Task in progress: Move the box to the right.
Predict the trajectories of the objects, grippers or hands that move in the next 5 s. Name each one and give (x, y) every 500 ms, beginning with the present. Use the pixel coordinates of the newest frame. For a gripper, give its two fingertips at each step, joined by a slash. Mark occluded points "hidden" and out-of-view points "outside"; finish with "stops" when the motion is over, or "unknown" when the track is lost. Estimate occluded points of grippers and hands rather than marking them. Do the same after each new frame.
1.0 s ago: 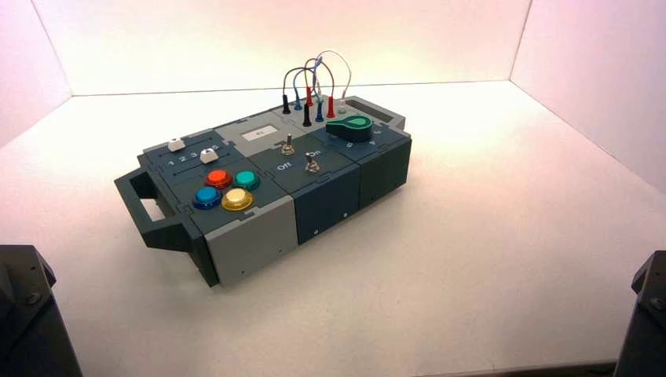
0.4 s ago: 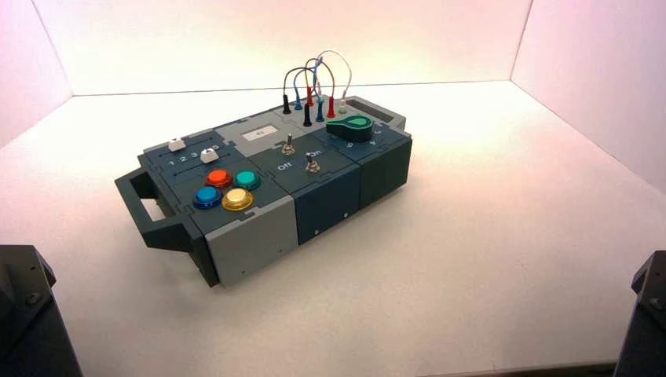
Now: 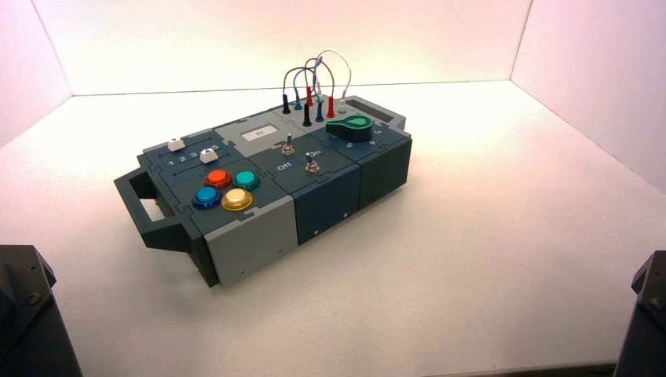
robot's left gripper: outside outside outside (93, 31)/(93, 31) (59, 64)/(59, 64) (80, 108)/(80, 108) (81, 151)/(81, 151) (95, 166)/(95, 166) (104, 165)/(104, 165) (108, 169)/(109, 169) (114, 166)/(114, 166)

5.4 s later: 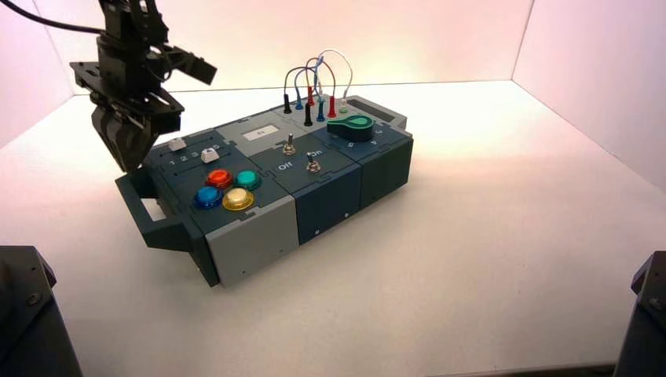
grey control box with buttons and wires: (271, 181) (282, 177) (298, 172) (318, 167) (341, 163) (357, 162) (381, 161) (412, 160) (438, 159) stops
robot's left gripper: (121, 173)/(122, 173) (139, 163)/(139, 164) (158, 152)/(159, 152) (189, 141)/(190, 142) (218, 135)/(219, 135) (238, 135)/(238, 135) (261, 131)/(261, 132) (298, 129)/(298, 130) (319, 123)/(319, 124) (313, 122)/(314, 123) (287, 113)/(288, 113)

